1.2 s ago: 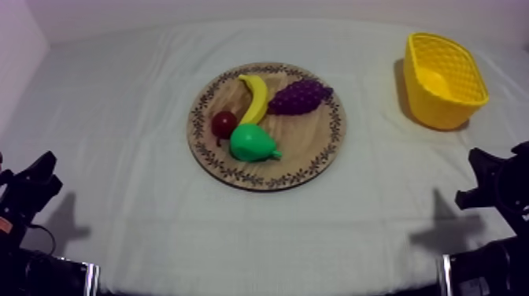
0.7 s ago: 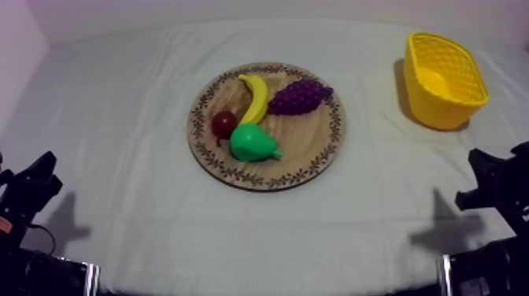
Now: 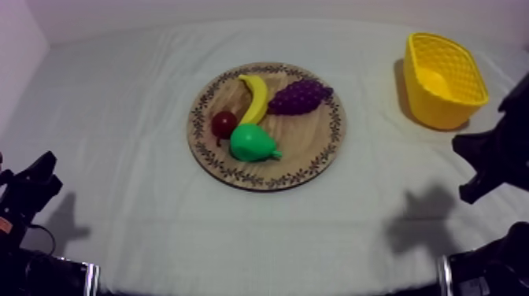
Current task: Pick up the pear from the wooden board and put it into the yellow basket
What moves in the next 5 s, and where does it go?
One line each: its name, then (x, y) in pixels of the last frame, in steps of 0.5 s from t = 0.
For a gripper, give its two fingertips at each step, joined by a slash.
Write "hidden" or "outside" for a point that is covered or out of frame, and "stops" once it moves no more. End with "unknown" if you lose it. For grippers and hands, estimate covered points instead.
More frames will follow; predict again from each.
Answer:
green pear: (252, 143) (252, 143) (252, 143) (252, 143) (252, 143) (252, 143) (251, 145) (254, 132) (275, 93) (326, 47) (405, 25)
robot's right gripper: (459, 137)/(460, 137) (406, 91)/(406, 91) (292, 84)/(292, 83) (259, 112)/(267, 72) (254, 152)/(268, 95) (238, 163)/(253, 115) (238, 160)/(253, 121) (242, 155)/(254, 119) (253, 111)/(270, 70) (307, 59)/(336, 29) (396, 21)/(428, 11)

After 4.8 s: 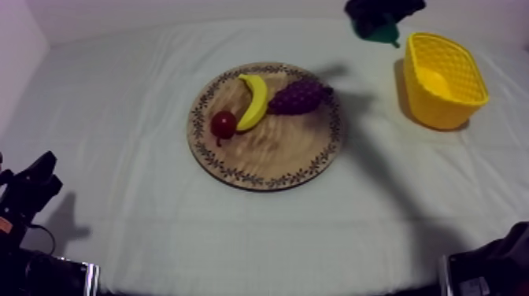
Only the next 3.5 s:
green pear: (374, 23) (450, 27) (440, 60) (429, 92) stops
robot's right gripper: (360, 31)/(392, 14) (436, 28)/(467, 24) (441, 61)/(472, 58) (433, 56)/(471, 54) (460, 24)/(481, 24) (497, 45)/(501, 45) (503, 117)/(504, 118) (488, 153)/(488, 153)

